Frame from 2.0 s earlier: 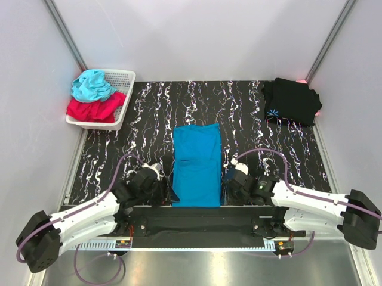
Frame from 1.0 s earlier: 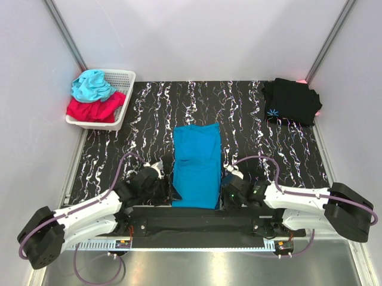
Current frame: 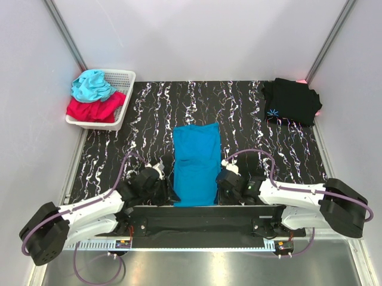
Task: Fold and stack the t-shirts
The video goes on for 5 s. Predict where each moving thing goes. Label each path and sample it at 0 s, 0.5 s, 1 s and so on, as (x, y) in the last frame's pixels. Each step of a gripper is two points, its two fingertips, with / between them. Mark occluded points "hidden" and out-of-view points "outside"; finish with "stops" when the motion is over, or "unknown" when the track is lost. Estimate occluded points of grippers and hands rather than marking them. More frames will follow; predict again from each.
blue t-shirt: (196, 165) (196, 164) (196, 161) (195, 152) (199, 144) (197, 133) (196, 130) (196, 130) (196, 129) (197, 131) (195, 139)
robot's left gripper: (175, 202)/(180, 200) (176, 203)/(176, 203) (175, 199)/(175, 199) (177, 175)/(177, 175) (177, 144)/(177, 144) (175, 122)/(175, 122) (160, 126)/(176, 120) (160, 116)/(175, 109) (178, 119)/(190, 115) (187, 143)/(197, 142) (179, 150)/(190, 148)
robot's right gripper: (215, 202)/(217, 202) (216, 202)/(216, 202) (214, 192)/(214, 192) (212, 171)/(212, 171) (218, 142)/(218, 142) (213, 117)/(213, 117) (207, 113)/(210, 113) (206, 103)/(210, 103) (210, 116)/(211, 116) (201, 127)/(202, 127) (204, 145)/(204, 145)

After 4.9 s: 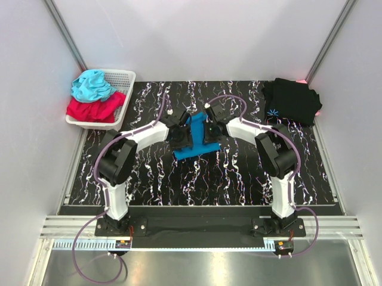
blue t-shirt: (196, 138) (190, 149) (185, 155) (183, 157) (184, 159) (184, 159) (184, 159) (184, 158) (184, 157) (181, 153) (178, 149)
robot's left gripper: (180, 150)/(190, 148) (169, 155)/(181, 153) (164, 161)/(175, 158) (160, 169)/(172, 165) (155, 160)/(168, 157) (159, 153)/(171, 150) (160, 151)/(171, 147) (160, 147)/(172, 143) (161, 150)/(172, 146) (160, 143)/(170, 138) (159, 143)/(169, 139)
robot's right gripper: (204, 144)/(204, 144) (191, 163)/(191, 163) (193, 166)/(193, 166) (198, 165)/(198, 165) (211, 160)/(212, 160) (204, 146)/(204, 146) (201, 137)/(202, 136) (191, 137)/(192, 137) (198, 142)/(198, 142) (204, 137)/(204, 137) (207, 136)/(207, 136)

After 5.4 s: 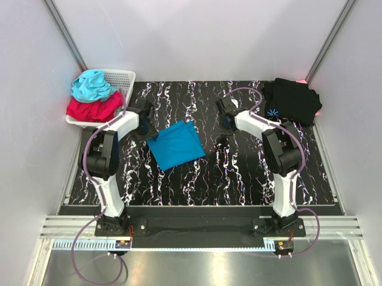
robot's left gripper: (144, 146)/(154, 140) (144, 139)/(156, 134) (148, 152)/(159, 145) (157, 151)/(167, 144) stops
robot's right gripper: (223, 134)/(224, 134) (217, 130)/(220, 130) (202, 140)/(209, 140) (191, 136)/(198, 137) (189, 139)/(194, 140) (192, 137)/(197, 137) (194, 135)/(199, 135) (196, 133)/(201, 133) (196, 133)/(203, 133) (193, 136)/(199, 136) (194, 141)/(195, 141)

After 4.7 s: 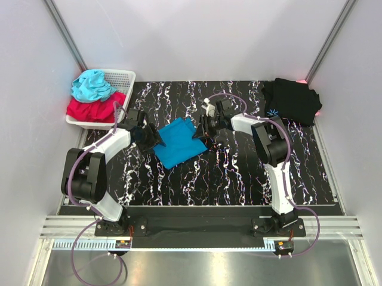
blue t-shirt: (178, 143) (177, 145) (193, 135) (217, 126) (241, 117) (267, 105) (286, 104) (298, 104) stops
robot's left gripper: (154, 151)/(165, 145) (154, 151)/(164, 145) (154, 151)/(164, 145) (154, 151)/(164, 145) (155, 152)/(165, 145) (157, 152)/(167, 145) (161, 154)/(171, 148) (161, 154)/(171, 149) (162, 155)/(172, 149) (157, 147)/(169, 142) (153, 148)/(169, 142)
robot's right gripper: (193, 138)/(196, 139) (196, 143)/(196, 143) (212, 130)/(212, 130) (235, 118)/(235, 118) (262, 105)/(262, 105) (287, 92)/(287, 92) (310, 95)/(310, 95) (321, 107)/(321, 107) (313, 103)/(322, 106) (278, 85)/(290, 88) (254, 108)/(263, 110)

